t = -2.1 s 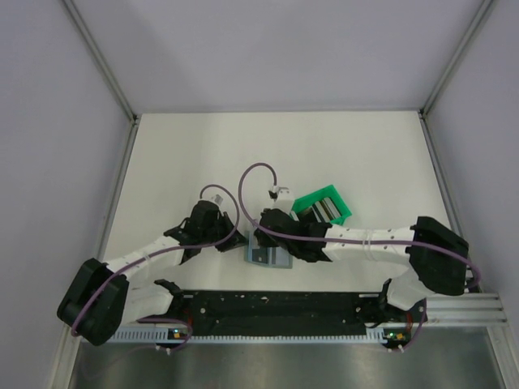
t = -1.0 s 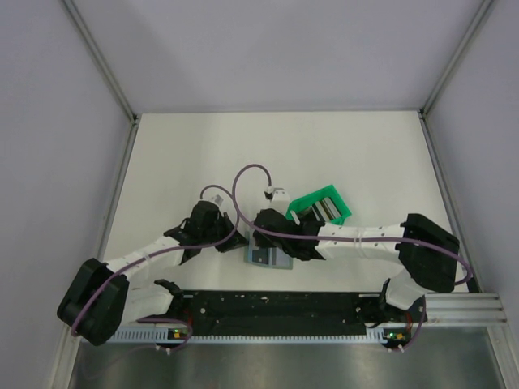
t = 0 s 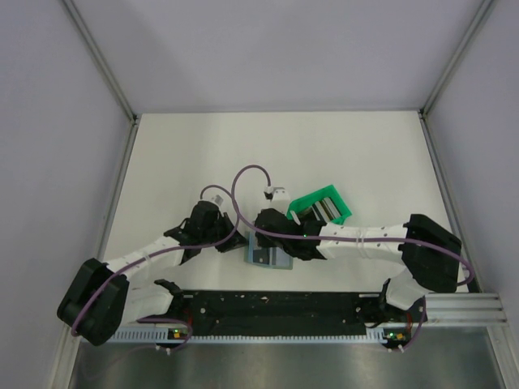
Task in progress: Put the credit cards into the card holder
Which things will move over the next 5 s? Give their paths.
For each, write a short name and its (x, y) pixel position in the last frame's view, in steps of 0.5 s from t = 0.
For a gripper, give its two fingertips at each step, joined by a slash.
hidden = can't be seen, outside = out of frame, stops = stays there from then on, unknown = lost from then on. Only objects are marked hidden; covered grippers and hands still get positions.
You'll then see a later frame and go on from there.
robot's right gripper: (257, 234)/(257, 234) (254, 233)/(254, 233) (254, 235)/(254, 235) (259, 234)/(259, 234) (264, 234)/(264, 234) (273, 232)/(274, 232) (259, 234)/(259, 234) (255, 236)/(255, 236) (250, 236)/(250, 236) (252, 235)/(252, 235) (253, 232)/(253, 232)

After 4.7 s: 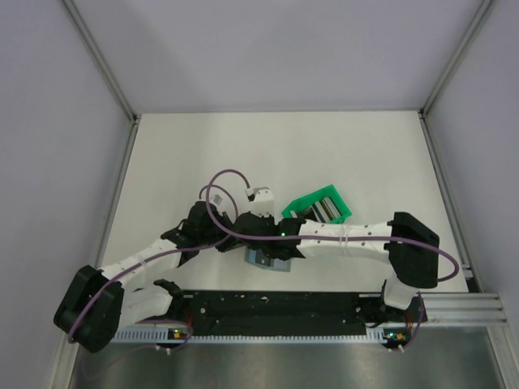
black credit card: (264, 254) (264, 254) (264, 254) (264, 254) (264, 254) hidden hidden (276, 257) stops
robot's left gripper: (249, 241)/(249, 241) (249, 241)/(249, 241) (249, 241)/(249, 241) (249, 242)/(249, 242) (249, 242)/(249, 242) (247, 244)/(247, 244) (244, 248)/(244, 248) (241, 252)/(241, 252) stops
robot's right gripper: (252, 234)/(252, 234) (254, 233)/(254, 233) (254, 235)/(254, 235) (254, 236)/(254, 236) (254, 237)/(254, 237) (262, 236)/(263, 236) (274, 240)/(274, 240) (277, 238)/(277, 238) (269, 249)/(269, 249) (267, 248)/(268, 248) (271, 252)/(271, 252)

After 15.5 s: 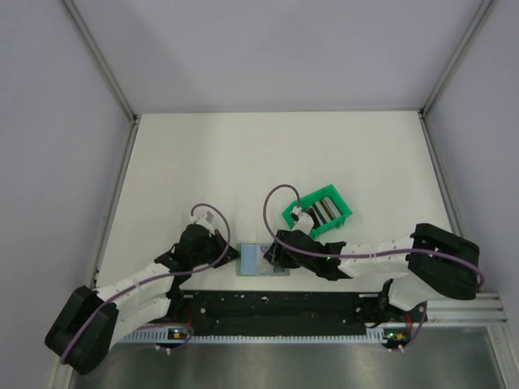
silver credit card: (264, 259) (264, 259) (262, 259) (259, 259) (259, 259) (257, 259) stops
robot's right gripper: (265, 255)/(276, 257) (266, 257)/(278, 257) (260, 258)/(271, 257) (255, 258)/(266, 257) (257, 257)/(269, 256) (253, 260)/(264, 259) (251, 260)/(262, 259) (250, 260)/(261, 260) (255, 257)/(265, 257) (252, 261)/(262, 261) (250, 262)/(258, 261)

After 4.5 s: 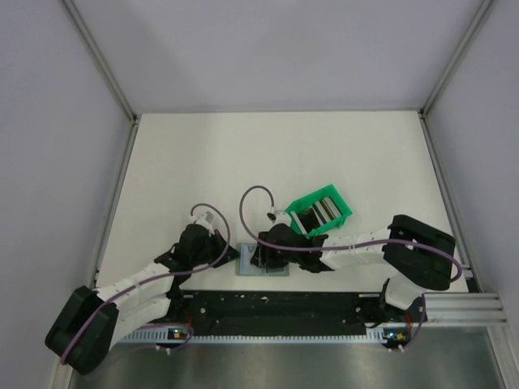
robot's right gripper: (251, 261)/(261, 261) (250, 262)/(258, 261) (252, 257)/(261, 257) (253, 259)/(262, 259) (252, 258)/(262, 257) (271, 245)/(283, 244) (284, 247)/(292, 246) (292, 251)/(299, 250) (293, 251)/(299, 250) (298, 253)/(300, 253) (302, 257)/(303, 257)

